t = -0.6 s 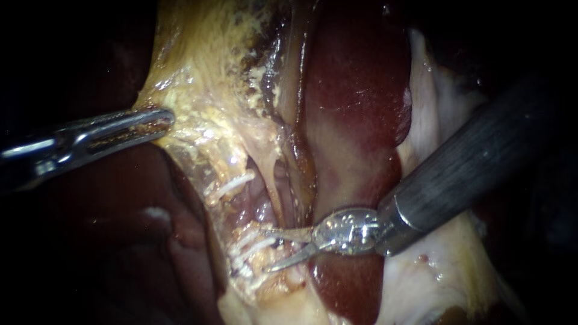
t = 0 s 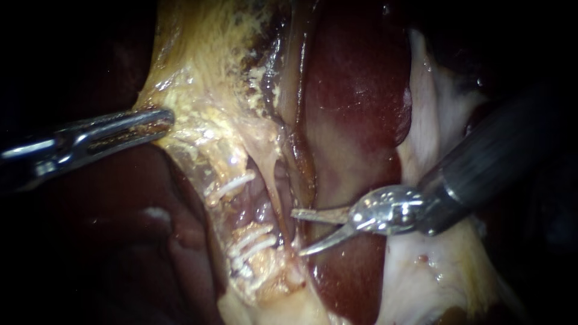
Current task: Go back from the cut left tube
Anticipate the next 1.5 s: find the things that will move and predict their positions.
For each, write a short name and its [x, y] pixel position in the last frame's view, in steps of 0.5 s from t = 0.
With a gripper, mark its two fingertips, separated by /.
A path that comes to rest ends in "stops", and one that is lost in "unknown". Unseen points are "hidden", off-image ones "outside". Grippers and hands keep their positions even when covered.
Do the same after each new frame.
yellowish gallbladder: [218, 81] [218, 81] [222, 83] [239, 82]
left gripper: [172, 115]/[169, 129] [172, 115]/[169, 129] [178, 118]/[175, 133] [210, 115]/[206, 130]
right gripper: [292, 213]/[299, 254] [342, 162]/[354, 209] [351, 155]/[362, 203] [345, 159]/[356, 208]

